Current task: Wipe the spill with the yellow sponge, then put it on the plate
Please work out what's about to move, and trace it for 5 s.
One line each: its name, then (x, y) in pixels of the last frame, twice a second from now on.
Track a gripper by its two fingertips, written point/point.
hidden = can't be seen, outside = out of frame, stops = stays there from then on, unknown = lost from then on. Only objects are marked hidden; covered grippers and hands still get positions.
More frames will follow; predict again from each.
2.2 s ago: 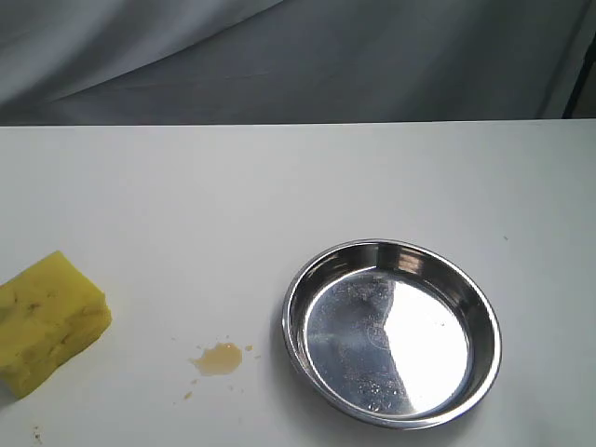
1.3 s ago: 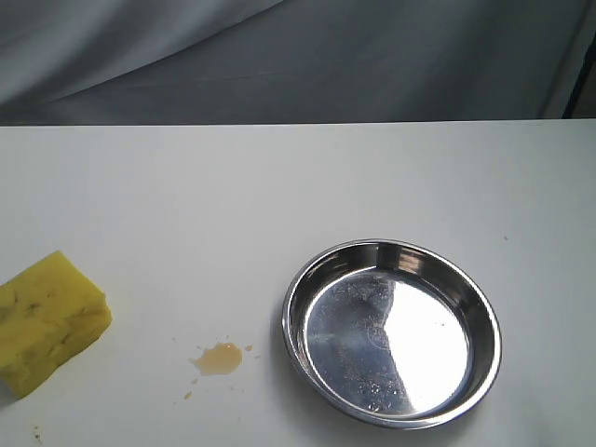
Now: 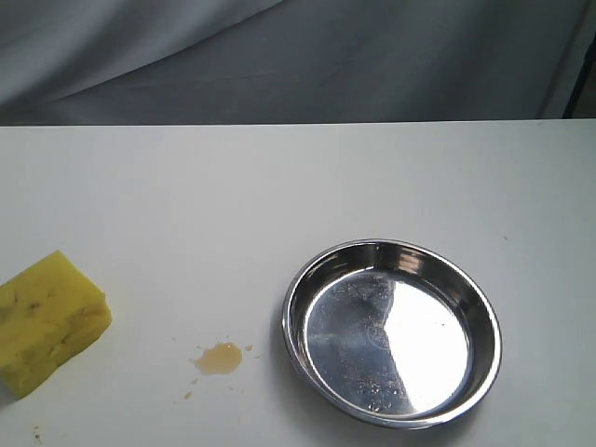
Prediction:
yellow sponge: (45, 322) (45, 322) (45, 322) (45, 322) (45, 322) (45, 322) (45, 321) (58, 314) (76, 305) (157, 305) (212, 336)
robot's right gripper: outside (420, 143)/(420, 143) (183, 210)/(209, 183) (24, 294)/(75, 243) (28, 312)/(76, 268) (48, 321)/(84, 287) (68, 311)/(74, 305) (64, 297)/(70, 292) (91, 286)/(96, 280) (166, 292)/(171, 286) (234, 322)/(237, 316)

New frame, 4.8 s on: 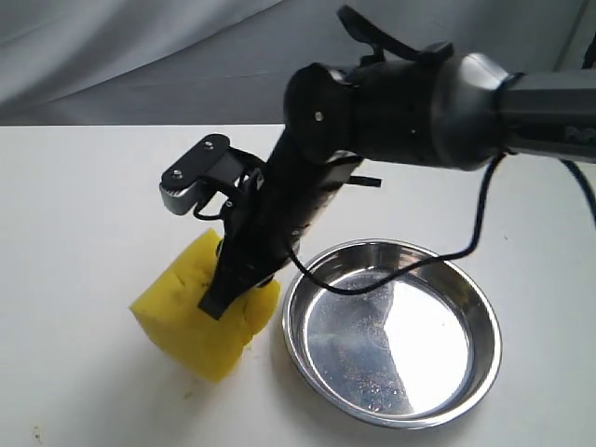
yellow sponge: (205, 305) (205, 330) (177, 275) (171, 384) (158, 408) (231, 304) (175, 354) (118, 404) (155, 344) (160, 330) (64, 419)
robot's right gripper: (226, 286)/(230, 281) (240, 327)/(243, 321) (204, 261)/(207, 256) (201, 381)/(202, 375) (194, 403)/(195, 397) (259, 285)/(260, 280) (237, 366)/(237, 360) (138, 427)/(138, 420) (201, 301)/(203, 296) (215, 310)/(216, 305) (46, 391)/(46, 385)

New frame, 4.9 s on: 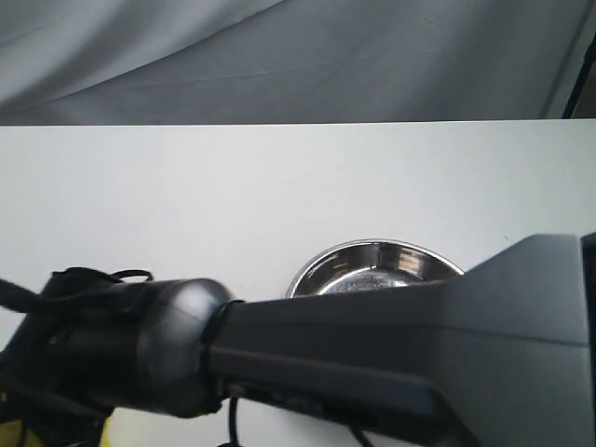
yellow sponge: (47, 442) (135, 328) (203, 309) (155, 391) (155, 388) (155, 385) (156, 382) (156, 379) (156, 380) (153, 379) (120, 353)
robot's right gripper: (71, 395)/(71, 389) (166, 304)/(167, 299) (226, 297)/(228, 293) (181, 377)/(185, 372) (171, 395)/(208, 348) (152, 386)/(207, 321) (158, 369)/(203, 299) (80, 377)/(133, 308) (102, 409)/(135, 356) (123, 401)/(134, 383) (100, 355)/(102, 353)

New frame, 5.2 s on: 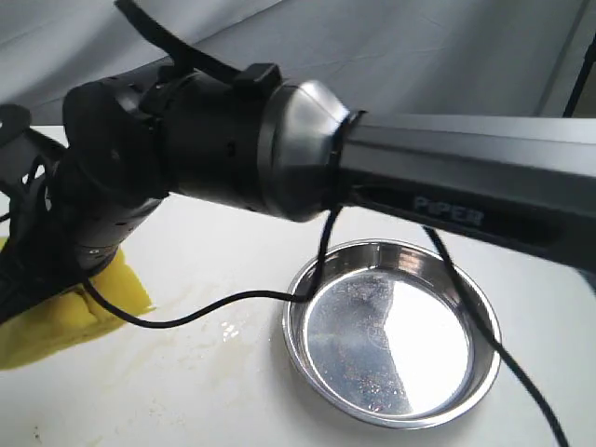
yellow sponge: (63, 300) (19, 368) (102, 414) (131, 392) (129, 395) (124, 395) (119, 394) (114, 393) (121, 388) (180, 318) (184, 266)
robot's right gripper: (38, 283)/(41, 281) (41, 351)/(44, 349) (74, 442)/(76, 439) (188, 326)/(190, 324) (148, 376)/(149, 373) (60, 401)/(61, 398) (188, 270)/(189, 269) (94, 395)/(94, 392) (75, 421)/(76, 418) (206, 281)/(207, 279) (152, 232)/(153, 230)

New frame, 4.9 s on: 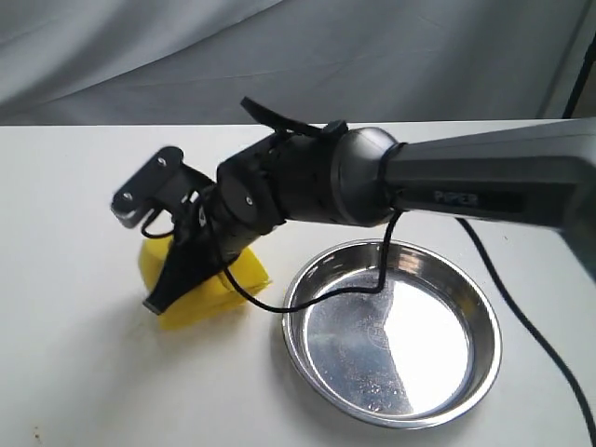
yellow sponge: (203, 275) (107, 229) (151, 328) (166, 339) (167, 339) (167, 339) (167, 339) (167, 339) (167, 339) (192, 359) (170, 424)
robot's right gripper: (185, 260)/(187, 259) (138, 215)/(141, 214) (166, 287)/(188, 296) (137, 378)/(206, 328) (201, 307)/(259, 273) (294, 246)/(298, 235) (245, 266)/(250, 263) (225, 310)/(261, 290) (178, 346)/(223, 308) (228, 369)/(233, 362) outside/(205, 441)

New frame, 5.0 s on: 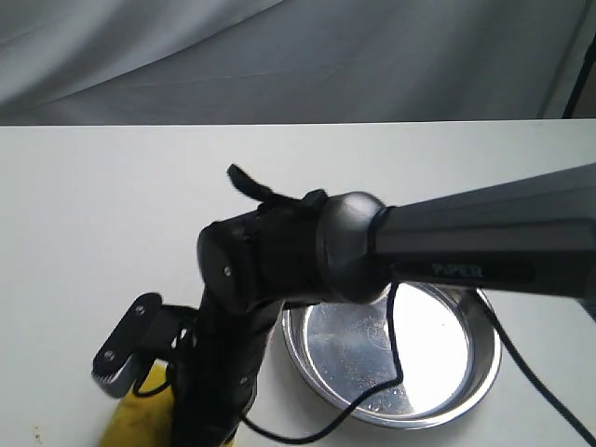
yellow sponge: (170, 424) (197, 343) (194, 335) (63, 399) (219, 267) (178, 310) (95, 422) (176, 336) (185, 329) (127, 398) (174, 345)
round steel plate: (391, 333) (391, 333) (403, 332) stops
robot's right gripper: outside/(205, 441) (233, 346)/(236, 340) (239, 325)/(242, 319) (102, 385)/(105, 377) (266, 252)/(269, 249) (224, 305)/(226, 301) outside (204, 348)/(207, 343) (268, 294)/(271, 291) outside (214, 351)/(217, 347)

